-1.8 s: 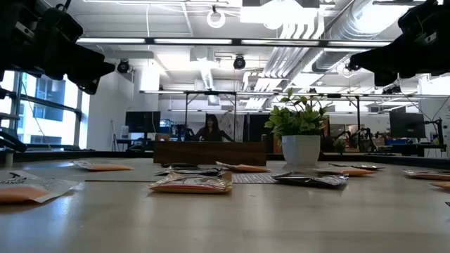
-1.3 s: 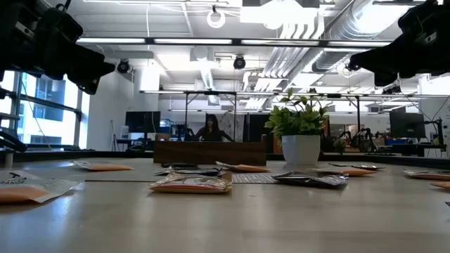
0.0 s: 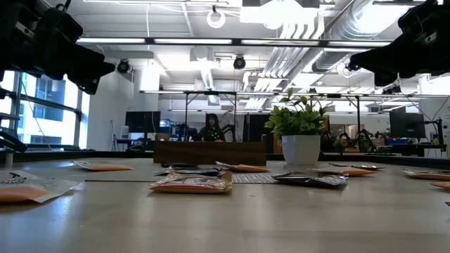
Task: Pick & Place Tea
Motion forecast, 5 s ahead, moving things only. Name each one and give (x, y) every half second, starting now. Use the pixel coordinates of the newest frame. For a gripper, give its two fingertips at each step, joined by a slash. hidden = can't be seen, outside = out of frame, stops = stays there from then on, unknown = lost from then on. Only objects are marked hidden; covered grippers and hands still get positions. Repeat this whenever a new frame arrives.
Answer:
black foil tea packet: (310, 180) (310, 180) (310, 180) (310, 180) (310, 180) (310, 180) (311, 180) (313, 180) (315, 180) (319, 180) (328, 180)
dark foil tea packet: (191, 171) (191, 171) (191, 171) (191, 171) (191, 171) (191, 171) (191, 171) (193, 171) (194, 171) (197, 172) (202, 172)
robot's left gripper: (113, 68)/(103, 59) (113, 68)/(103, 59) (113, 68)/(103, 59) (113, 67)/(103, 58) (114, 68)/(105, 59) (120, 105)/(120, 94) (109, 153)/(112, 146) (102, 166)/(106, 160) (102, 163)/(105, 157) (107, 164)/(109, 159) (110, 167)/(111, 163)
robot's right gripper: (351, 59)/(351, 60) (351, 59)/(351, 60) (351, 59)/(351, 60) (351, 59)/(351, 60) (351, 59)/(351, 60) (351, 50)/(351, 51) (351, 27)/(351, 31) (342, 21)/(338, 32) (314, 41)/(313, 51) (272, 54)/(274, 58) (256, 83)/(259, 87)

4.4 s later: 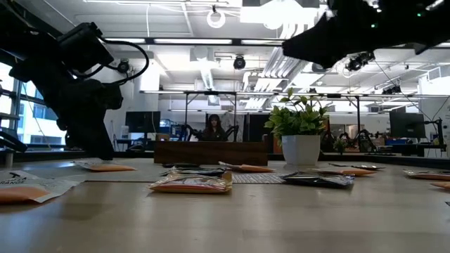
white and orange tea packet: (105, 167) (105, 167) (105, 167) (133, 154) (168, 126) (179, 134) (179, 136) (181, 137) stops
black foil tea packet: (317, 180) (326, 180) (335, 180) stops
dark foil tea packet: (195, 171) (201, 172) (206, 172) stops
robot's left gripper: (110, 161)/(111, 156) (110, 167)/(111, 162) (109, 166)/(109, 165) (136, 140)/(136, 140) (172, 101)/(172, 101) (180, 121)/(180, 121) (183, 121)/(183, 121) (187, 118)/(185, 122) (182, 106)/(183, 107) (174, 104)/(174, 104) (174, 104)/(174, 104)
robot's right gripper: (280, 47)/(280, 53) (257, 80)/(259, 84) (254, 80)/(257, 84) (252, 69)/(254, 74) (252, 69)/(254, 74) (252, 69)/(254, 74) (252, 69)/(254, 75) (252, 70)/(254, 75) (250, 86)/(249, 92) (237, 148)/(235, 146) (248, 178)/(246, 175)

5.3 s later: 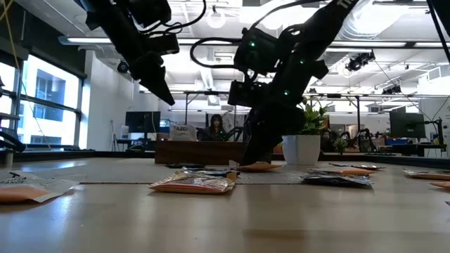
white and orange tea packet: (256, 167) (209, 108) (190, 113) (185, 131) (184, 136) stops
white and orange tea packet: (32, 188) (32, 188) (32, 188) (32, 188) (32, 188) (32, 188) (32, 188) (32, 188) (22, 188) (75, 164) (136, 142)
robot's left gripper: (173, 103)/(173, 104) (163, 64)/(166, 63) (160, 54)/(163, 52) (160, 54)/(162, 53) (159, 55)/(162, 53) (125, 64)/(116, 49) (58, 115)/(46, 98) (26, 178)/(5, 168) (10, 192)/(1, 190) (59, 138)/(58, 137) (166, 116)/(166, 116)
robot's right gripper: (250, 176)/(250, 176) (200, 90)/(201, 90) (184, 98)/(184, 98) (182, 119)/(183, 119) (181, 119)/(186, 113) (177, 87)/(182, 84) (168, 75)/(173, 75) (164, 69)/(168, 70) (164, 70)/(169, 70) (165, 71)/(169, 70) (185, 93)/(188, 89)

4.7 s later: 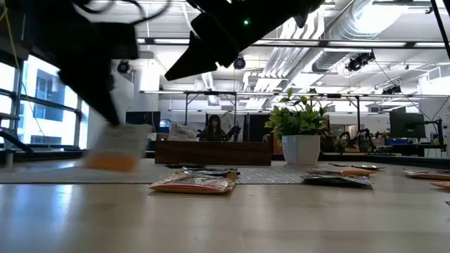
white and orange tea packet: (117, 148) (148, 138) (179, 129) (181, 142) (181, 143) (181, 143) (181, 143) (181, 143) (181, 143) hidden hidden
white and orange tea packet: (344, 171) (344, 171) (344, 171) (344, 171) (344, 171) (344, 171) (345, 170) (337, 161) (215, 88) hidden hidden
robot's left gripper: (124, 124)/(124, 124) (177, 110)/(177, 110) (175, 115)/(175, 115) (175, 131)/(175, 133) (174, 113)/(176, 115) (171, 97)/(173, 98) (171, 97)/(173, 98) (169, 96)/(172, 97) (165, 73)/(168, 73) (164, 69)/(167, 70) (164, 70)/(167, 70)
robot's right gripper: (167, 74)/(171, 73) (202, 103)/(204, 97) (207, 109)/(210, 103) (208, 110)/(210, 104) (227, 99)/(227, 96) (343, 128)/(334, 128) (336, 175)/(328, 172) (325, 169)/(325, 168) (201, 69)/(202, 69) (181, 122)/(182, 122) (182, 133)/(185, 127)

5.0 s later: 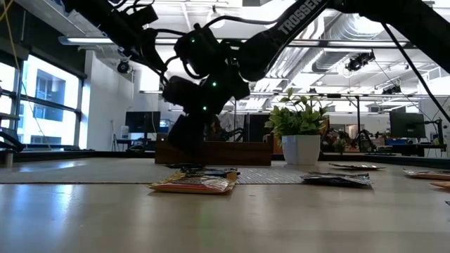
white and orange tea packet: (444, 185) (444, 185) (444, 185) (444, 185) (443, 182) (379, 149) (222, 83) (192, 116) (186, 132) (185, 134) (185, 136)
robot's left gripper: (164, 70)/(167, 70) (162, 72)/(165, 73) (158, 78)/(161, 78) (158, 80)/(160, 79) (158, 79)/(160, 79) (157, 79)/(160, 79) (159, 77)/(162, 77) (159, 77)/(162, 77) (155, 82)/(157, 82) (154, 83)/(156, 83) (151, 85)/(153, 86)
robot's right gripper: (182, 132)/(185, 127) (192, 93)/(197, 84) (328, 70)/(324, 74) outside outside outside (222, 76)/(222, 75) (196, 105)/(196, 105) (194, 126)/(193, 124) (190, 121)/(186, 113) (173, 124)/(173, 122)

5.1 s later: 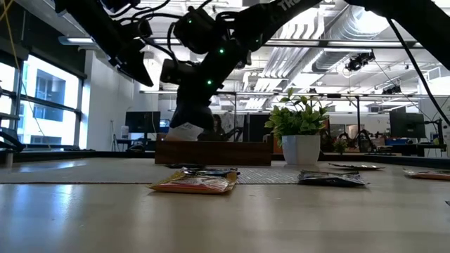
black foil tea packet: (332, 179) (332, 179) (332, 179) (332, 179) (332, 179) (332, 179) (330, 178) (261, 132) (206, 103) (221, 127) (222, 133)
robot's left gripper: (151, 86)/(153, 86) (150, 86)/(153, 86) (151, 86)/(153, 86) (150, 77)/(150, 75) (129, 66)/(128, 62) (130, 84)/(132, 79) (132, 81)/(134, 77) (133, 81)/(135, 77) (136, 77)/(138, 73) stops
robot's right gripper: (171, 124)/(171, 124) (171, 145)/(171, 145) (180, 89)/(180, 89) (251, 75)/(251, 75) (261, 97)/(261, 98) (308, 142)/(300, 144) (321, 183)/(316, 180) (272, 128)/(272, 128) (202, 79)/(202, 78) (221, 114)/(221, 114) (222, 121)/(221, 120)

